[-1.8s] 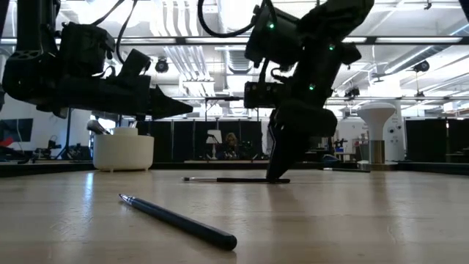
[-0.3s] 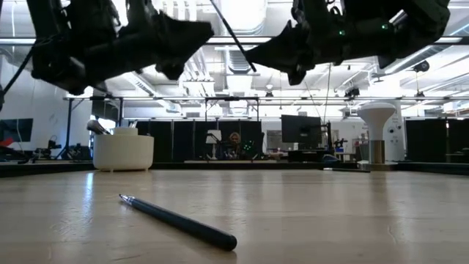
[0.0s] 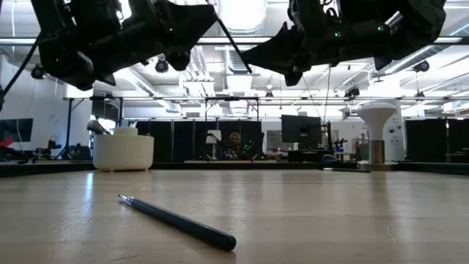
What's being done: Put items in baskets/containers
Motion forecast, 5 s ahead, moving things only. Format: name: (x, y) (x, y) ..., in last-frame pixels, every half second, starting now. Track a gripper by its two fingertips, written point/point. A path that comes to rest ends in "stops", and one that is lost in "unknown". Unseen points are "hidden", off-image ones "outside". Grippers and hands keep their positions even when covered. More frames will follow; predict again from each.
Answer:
thin black makeup brush: (228, 34) (228, 38) (213, 58) (182, 79) (156, 101) (147, 129) (141, 146) stops
robot's left gripper: (214, 18)/(212, 11) (216, 16)/(216, 15) (209, 39)/(209, 39) (179, 69)/(179, 69) (154, 89)/(154, 89) (141, 104)/(142, 104) (142, 117)/(146, 117) (146, 99)/(150, 98) (166, 94)/(166, 94) (175, 107)/(175, 107) (185, 114)/(185, 114)
robot's right gripper: (242, 57)/(242, 57) (242, 60)/(242, 60) (246, 80)/(247, 83) (249, 89)/(250, 90) (249, 91)/(250, 92) (249, 91)/(250, 92) (249, 91)/(250, 92) (253, 97)/(253, 98) (338, 126)/(338, 126) (455, 139)/(455, 139) outside

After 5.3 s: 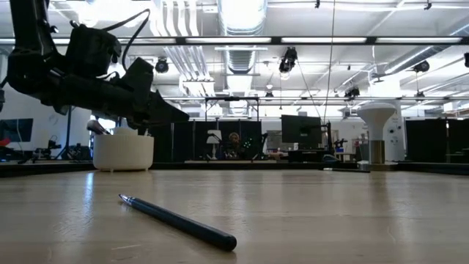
thick black makeup brush: hidden hidden hidden (462, 150) (342, 104) (268, 65) (242, 38) (232, 26) (231, 23) (188, 66) (158, 101)
robot's left gripper: (187, 118)/(187, 118) (187, 117)/(187, 117) (187, 117)/(187, 117) (186, 118)/(186, 118) (192, 87)/(192, 83) (215, 40)/(213, 33) (226, 28)/(223, 20) (230, 20)/(228, 12) (235, 19)/(235, 17) (195, 72)/(197, 71) (157, 98)/(158, 98)
robot's right gripper: outside outside outside outside (321, 86)/(320, 86) (246, 20)/(246, 21) (230, 8)/(230, 9) outside outside (233, 29)/(237, 34) (236, 37)/(236, 39)

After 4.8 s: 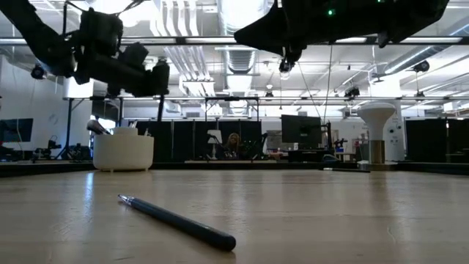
thick black makeup brush: (162, 92) (151, 114) (147, 131) (141, 147) hidden hidden hidden hidden hidden hidden hidden
long black brush with silver tip: (178, 221) (178, 221) (178, 221) (178, 221) (178, 221) (178, 221) (178, 221) (186, 221) (211, 224) (226, 217) (234, 183)
robot's left gripper: (166, 91)/(167, 91) (153, 108)/(155, 109) (150, 117)/(154, 117) (143, 109)/(151, 109) (166, 101)/(167, 101) (182, 114)/(182, 114) (150, 154)/(139, 154) (130, 190)/(110, 192) (144, 196)/(123, 199) (125, 235)/(117, 237) (144, 183)/(144, 183)
robot's right gripper: (235, 36)/(237, 39) (237, 42)/(238, 43) (238, 43)/(238, 44) (239, 49)/(239, 50) (274, 82)/(274, 82) (293, 113)/(293, 113) (293, 112)/(293, 112) (293, 113)/(293, 113) (293, 112)/(293, 112) (292, 111)/(292, 111) (286, 98)/(286, 98)

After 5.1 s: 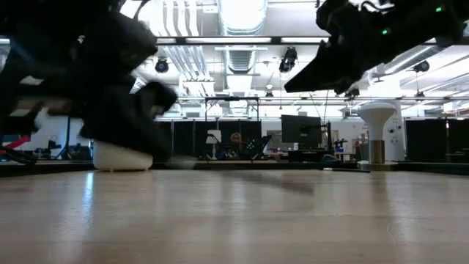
long black brush with silver tip: (236, 175) (262, 139) (265, 142) (268, 127) (264, 102) (250, 13) hidden hidden hidden (225, 2) (182, 53)
robot's left gripper: (161, 157)/(161, 157) (199, 124)/(199, 124) (203, 124)/(203, 124) (207, 109)/(207, 109) (193, 65)/(193, 65) outside outside outside outside outside (184, 28)/(184, 28)
robot's right gripper: (286, 90)/(286, 91) (279, 127)/(279, 131) (283, 139)/(281, 144) (283, 151)/(283, 151) (277, 135)/(277, 135) (248, 44)/(248, 44) (237, 8)/(237, 9) (235, 6)/(235, 6) (235, 6)/(235, 6) (237, 33)/(240, 38) (241, 56)/(242, 57)

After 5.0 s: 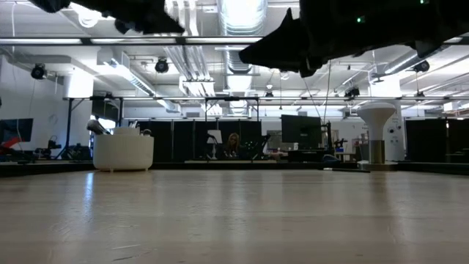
long black brush with silver tip: (182, 53) (150, 89) (134, 102) (130, 102) (122, 121) (125, 142) stops
slim black makeup brush: (347, 170) (347, 170) (347, 170) (347, 170) (347, 170) (347, 170) (347, 170) (347, 170) (346, 170) (345, 170) (331, 160)
robot's left gripper: (184, 28)/(184, 28) (149, 73)/(149, 73) (135, 89)/(135, 89) (131, 84)/(131, 84) (123, 102)/(124, 102) (119, 101)/(125, 102) (151, 92)/(152, 92) (158, 92)/(158, 92) (165, 108)/(165, 108) (175, 122)/(175, 122) (182, 122)/(182, 122)
robot's right gripper: (241, 56)/(242, 57) (242, 59)/(243, 60) (242, 60)/(243, 60) (243, 60)/(243, 60) (243, 60)/(243, 60) (243, 63)/(243, 63) (272, 97)/(272, 97) (304, 140)/(304, 140) (328, 157)/(334, 156) (342, 171)/(349, 170) (343, 177)/(343, 176)

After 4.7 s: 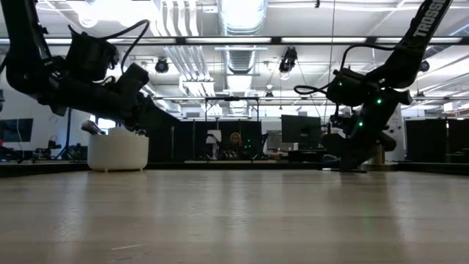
slim black makeup brush: (344, 170) (322, 153) (300, 130) (278, 101) (256, 71) (219, 59) (171, 78) (148, 104) (143, 123) (137, 132) (133, 136)
robot's left gripper: (178, 123)/(178, 123) (186, 126)/(187, 124) (210, 94)/(210, 88) (229, 48)/(226, 38) (225, 30)/(223, 25) (220, 31)/(220, 31) (162, 62)/(163, 62) (149, 94)/(150, 94) (147, 112)/(148, 112) (142, 118)/(142, 118) (141, 107)/(144, 107)
robot's right gripper: (342, 174)/(346, 174) (340, 174)/(340, 174) (291, 116)/(291, 116) (255, 62)/(255, 62) (244, 59)/(244, 60) (249, 70)/(252, 73) (261, 99)/(265, 100) (266, 104)/(266, 104) stops

